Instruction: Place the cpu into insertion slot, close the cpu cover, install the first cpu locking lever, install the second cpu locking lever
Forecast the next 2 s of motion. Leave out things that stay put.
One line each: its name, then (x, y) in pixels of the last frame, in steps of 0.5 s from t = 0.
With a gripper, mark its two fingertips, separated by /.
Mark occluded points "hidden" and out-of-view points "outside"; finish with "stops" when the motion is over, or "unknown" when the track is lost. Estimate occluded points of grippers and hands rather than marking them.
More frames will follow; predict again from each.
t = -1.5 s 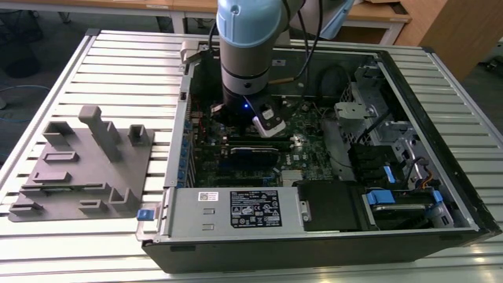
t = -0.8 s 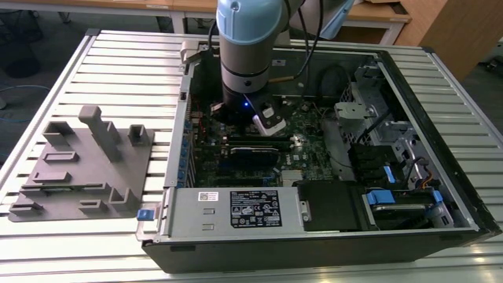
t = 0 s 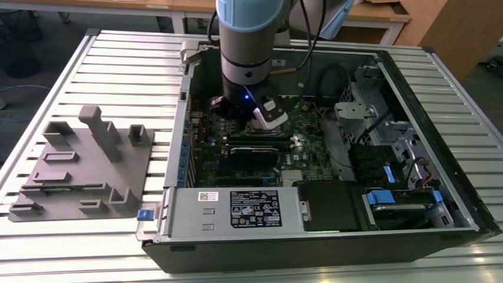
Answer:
gripper: (244, 131)/(244, 131) (247, 131)/(247, 131) (253, 130)/(253, 130) (259, 129)/(258, 129) (261, 128)/(261, 128)

